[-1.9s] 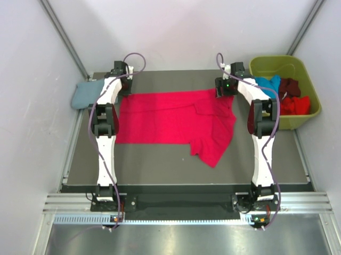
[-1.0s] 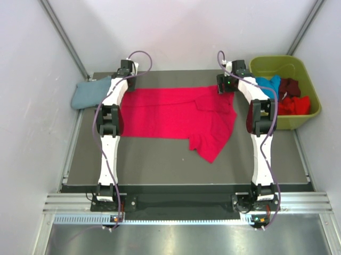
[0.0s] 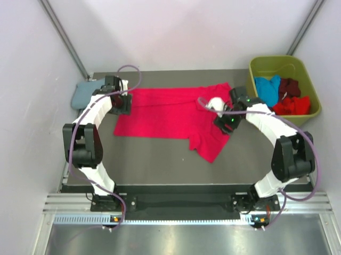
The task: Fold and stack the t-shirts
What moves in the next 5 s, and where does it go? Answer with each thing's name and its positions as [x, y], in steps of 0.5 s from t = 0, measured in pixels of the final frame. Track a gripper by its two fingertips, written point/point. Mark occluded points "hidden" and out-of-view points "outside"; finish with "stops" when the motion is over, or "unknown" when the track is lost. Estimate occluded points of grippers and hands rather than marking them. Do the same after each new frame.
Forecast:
robot's left gripper: [119, 113]/[129, 114] [119, 116]/[129, 116] [118, 116]/[128, 116] [117, 114]/[127, 114] [108, 124]/[118, 122] [109, 136]/[119, 133] [112, 136]/[118, 133] [117, 134]/[117, 134] [117, 134]/[117, 134] [117, 134]/[117, 134] [115, 128]/[115, 128]
robot's right gripper: [224, 133]/[229, 123] [215, 153]/[215, 143] [210, 163]/[209, 157] [213, 168]/[212, 163] [212, 162]/[212, 162] [211, 141]/[211, 141] [214, 142]/[214, 138] [215, 156]/[216, 150] [208, 161]/[209, 155] [208, 158]/[208, 156] [211, 144]/[211, 144]

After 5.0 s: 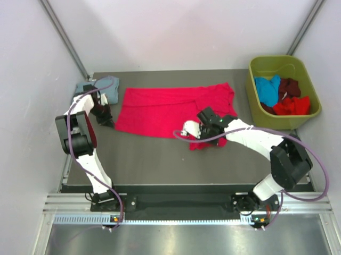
crimson t-shirt: [180, 114] [181, 106] [181, 104] [181, 103] [181, 103] [181, 103] [181, 103] [181, 103] [183, 103] stops
robot's left gripper: [115, 127]/[115, 127] [115, 105]/[115, 105] [125, 100]/[125, 100] [122, 97]/[122, 97] [117, 98]/[128, 98] [118, 103]/[129, 102] [123, 108]/[127, 107] [125, 112]/[125, 112] [130, 124]/[130, 124] [121, 108]/[136, 109] [134, 103]/[138, 103]
robot's right gripper: [211, 141]/[211, 141] [221, 110]/[221, 110] [219, 90]/[219, 90] [219, 86]/[219, 86] [220, 90]/[225, 83] [214, 93]/[223, 87] [220, 110]/[229, 107] [227, 111]/[227, 111] [229, 99]/[229, 99] [227, 92]/[237, 89] [220, 93]/[230, 93]

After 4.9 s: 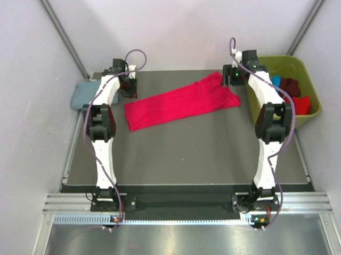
crimson t-shirt: [184, 102] [184, 102] [182, 101] [182, 104] [182, 104] [182, 104] [181, 108] [184, 117] [187, 121] stops
robot's left gripper: [133, 98]/[137, 98] [135, 101]/[135, 101] [136, 112]/[136, 112] [139, 122]/[143, 123] [124, 111]/[133, 112] [129, 120]/[135, 121] [134, 131]/[134, 131] [144, 152]/[144, 152] [152, 157]/[152, 157] [157, 161]/[157, 161] [146, 148]/[154, 153]
robot's right gripper: [222, 85]/[232, 85] [219, 104]/[228, 104] [216, 96]/[225, 96] [214, 93]/[224, 94] [214, 93]/[224, 94] [214, 94]/[224, 94] [214, 94]/[224, 94] [214, 94]/[224, 93] [207, 87]/[217, 88] [200, 83]/[210, 84] [200, 83]/[209, 84]

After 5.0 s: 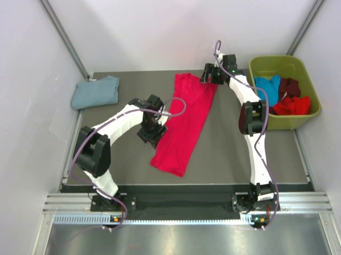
robot's left gripper: [147, 143]/[155, 149] [160, 145]/[160, 145] [164, 163]/[164, 163] [170, 164]/[170, 164] [177, 165]/[177, 165] [189, 163]/[189, 163] [185, 168]/[185, 168] [182, 144]/[184, 147] [162, 108]/[174, 116] [162, 111]/[175, 117] [162, 115]/[174, 121]
robot's right gripper: [200, 82]/[210, 82] [203, 80]/[213, 81] [202, 87]/[212, 88] [200, 86]/[210, 88] [197, 85]/[206, 86] [200, 85]/[209, 86] [202, 83]/[211, 84] [203, 80]/[212, 82] [207, 85]/[216, 86] [207, 89]/[213, 90] [210, 87]/[210, 87]

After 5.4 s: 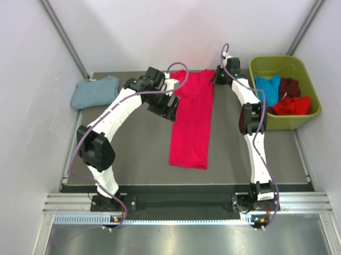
crimson t-shirt: [192, 118] [192, 118] [192, 118] [192, 118] [192, 118] [192, 118] [192, 118] [191, 121] [191, 115] [192, 108] [192, 104]
robot's left gripper: [163, 115]/[175, 121] [161, 121]/[175, 124] [162, 139]/[173, 136] [162, 153]/[170, 149] [166, 156]/[174, 153] [173, 160]/[175, 159] [173, 160]/[173, 160] [169, 160]/[169, 160] [173, 139]/[173, 139] [177, 115]/[177, 115] [175, 102]/[175, 102]
robot's right gripper: [212, 81]/[212, 81] [210, 91]/[219, 95] [211, 135]/[219, 140] [209, 162]/[215, 166] [205, 160]/[210, 164] [203, 159]/[207, 161] [207, 161]/[207, 161] [210, 160]/[210, 160] [208, 146]/[208, 146] [209, 115]/[209, 115] [206, 104]/[206, 104]

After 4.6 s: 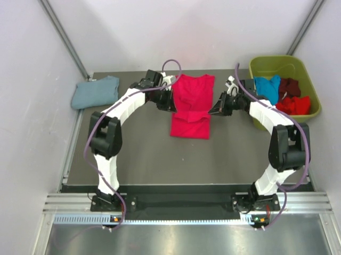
crimson t-shirt: [192, 107] [192, 104] [192, 104] [192, 104] [192, 104] [192, 104] [192, 104] [192, 104] [192, 104] [192, 107] [191, 117]
robot's left gripper: [176, 112]/[176, 112] [176, 102]/[176, 102] [168, 104]/[176, 103] [172, 116]/[182, 114] [173, 121]/[183, 117] [170, 120]/[181, 118] [169, 125]/[178, 123] [170, 129]/[178, 125] [174, 131]/[174, 131] [174, 133]/[174, 133] [173, 140]/[173, 140]
robot's right gripper: [209, 113]/[209, 113] [206, 104]/[206, 104] [204, 97]/[211, 99] [187, 118]/[193, 120] [188, 107]/[194, 109] [192, 84]/[199, 85] [203, 123]/[209, 127] [207, 129]/[213, 133] [207, 130]/[207, 130] [210, 127]/[210, 127] [215, 134]/[215, 134]

